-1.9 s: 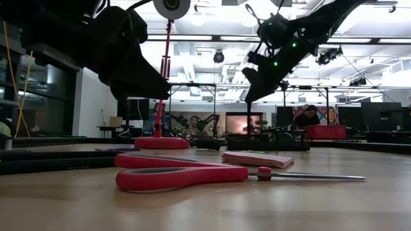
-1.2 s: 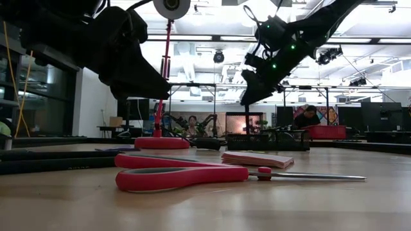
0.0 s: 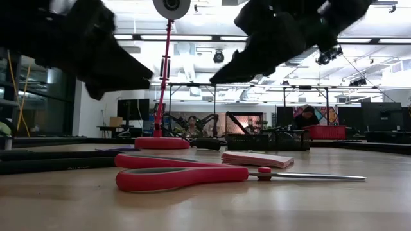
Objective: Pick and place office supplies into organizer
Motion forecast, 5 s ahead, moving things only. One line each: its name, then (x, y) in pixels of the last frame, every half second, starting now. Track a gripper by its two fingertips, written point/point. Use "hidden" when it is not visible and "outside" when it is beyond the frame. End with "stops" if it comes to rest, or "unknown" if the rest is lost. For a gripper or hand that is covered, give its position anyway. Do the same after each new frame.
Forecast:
black pen: (66, 164) (66, 164) (66, 164) (66, 164) (66, 164) (66, 164) (68, 151) (87, 136) (130, 113) (157, 84) hidden
robot's left gripper: (149, 85)/(151, 77) (134, 67)/(134, 58) (133, 53)/(131, 43) (127, 38)/(122, 25) (127, 38)/(122, 26) (127, 38)/(122, 26) (126, 42)/(122, 30) (126, 43)/(122, 32) (126, 43)/(122, 32) (126, 45)/(122, 34) (135, 52)/(133, 38)
robot's right gripper: (216, 76)/(210, 81) (181, 97)/(174, 100) (136, 123)/(129, 123) (123, 153)/(117, 149) (125, 167)/(120, 163) (131, 172)/(130, 171) (130, 164)/(130, 164) (139, 145)/(139, 145) (151, 109)/(151, 109) (167, 50)/(168, 50) (177, 3)/(177, 3)

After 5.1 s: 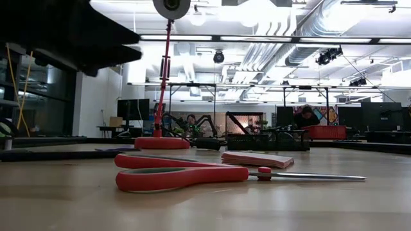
black pen: hidden hidden hidden hidden hidden hidden hidden (209, 0) (222, 15) (227, 37) (229, 67)
robot's left gripper: (143, 55)/(140, 41) (151, 2)/outside outside outside outside outside outside outside (205, 11)/(206, 9) (218, 31)/(219, 30) (220, 65)/(221, 64)
robot's right gripper: outside outside outside outside outside outside outside (238, 11)/(244, 8) (304, 40)/(304, 40) (309, 45)/(308, 45) (310, 45)/(309, 46)

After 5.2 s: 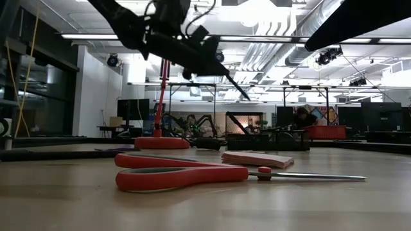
black pen: (232, 81) (239, 88) (235, 107) hidden hidden hidden hidden hidden hidden hidden hidden
robot's left gripper: (227, 74)/(228, 73) (238, 79)/(239, 79) (228, 92)/(229, 91) (234, 95)/(235, 94) (237, 88)/(237, 88) (228, 52)/(229, 51) (203, 28)/(202, 26) (190, 24)/(189, 22) (177, 49)/(175, 47) (180, 40)/(179, 38) (179, 48)/(178, 45)
robot's right gripper: (310, 45)/(309, 46) (314, 65)/(314, 64) (312, 66)/(312, 65) (311, 65)/(312, 64) (307, 59)/(309, 59) (306, 81)/(310, 78) (288, 22)/(296, 19) (268, 44)/(274, 39) (218, 8)/(219, 11) (231, 44)/(230, 46) (248, 69)/(250, 71)

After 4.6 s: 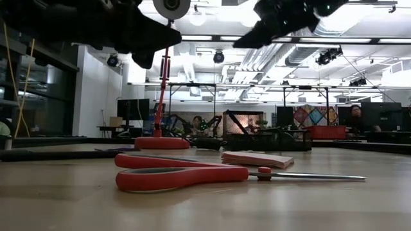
black pen: (243, 129) (243, 129) (243, 129) (243, 129) (243, 129) (243, 129) (236, 129) (233, 129) (231, 129) (228, 129) (225, 129)
black mesh desk organizer: (266, 133) (266, 133) (266, 133) (266, 133) (266, 133) (266, 133) (259, 133) (255, 132) (253, 132) (252, 132) (249, 132)
black lamp cord switch: (208, 144) (208, 144) (208, 144) (208, 144) (208, 144) (208, 144) (204, 144) (200, 144) (194, 145) (188, 145) (185, 145)
robot's left gripper: (181, 38)/(180, 36) (177, 54)/(176, 52) (173, 57)/(173, 55) (170, 53)/(169, 51) (170, 53)/(169, 51) (170, 52)/(169, 50) (170, 53)/(169, 51) (169, 57)/(168, 55) (169, 57)/(168, 55) stops
robot's right gripper: (234, 45)/(233, 47) (252, 76)/(254, 77) (237, 79)/(237, 80) (233, 107)/(231, 107) (235, 118)/(234, 119) (236, 127)/(235, 129) (238, 140)/(237, 139) (237, 144)/(237, 143) (244, 148)/(243, 148) (240, 149)/(239, 148) (229, 129)/(229, 128)

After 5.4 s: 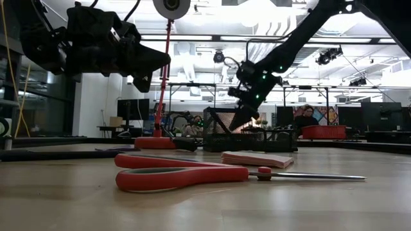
robot's right gripper: (230, 131)/(229, 129) (231, 134)/(231, 133) (229, 137)/(228, 137) (231, 146)/(230, 145) (228, 141)/(227, 140) (235, 148)/(234, 148) (239, 143)/(239, 143) (248, 145)/(248, 145) (245, 143)/(245, 143) (237, 141)/(237, 141) (233, 136)/(232, 137)

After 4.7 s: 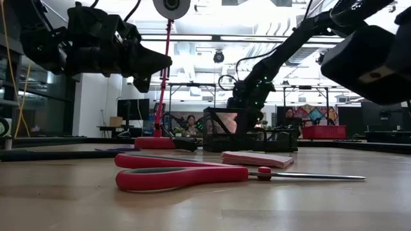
black pen: hidden hidden hidden hidden hidden hidden (216, 133) (205, 116) (194, 99) (190, 88) (183, 56)
robot's left gripper: (171, 63)/(171, 61) (171, 65)/(171, 63) (171, 65)/(171, 63) (171, 65)/(171, 64) (171, 64)/(171, 62) (171, 65)/(171, 64) (171, 66)/(170, 64) (172, 71)/(172, 69) (164, 68)/(165, 67) (144, 59)/(143, 55) (147, 50)/(147, 46)
robot's right gripper: (236, 140)/(235, 140) (227, 132)/(226, 133) (224, 134)/(222, 134) (233, 142)/(232, 141) (237, 153)/(235, 153) (237, 148)/(237, 148) (228, 134)/(228, 134) (217, 114)/(217, 114) (208, 99)/(208, 99) (205, 96)/(205, 96) (197, 61)/(197, 61)

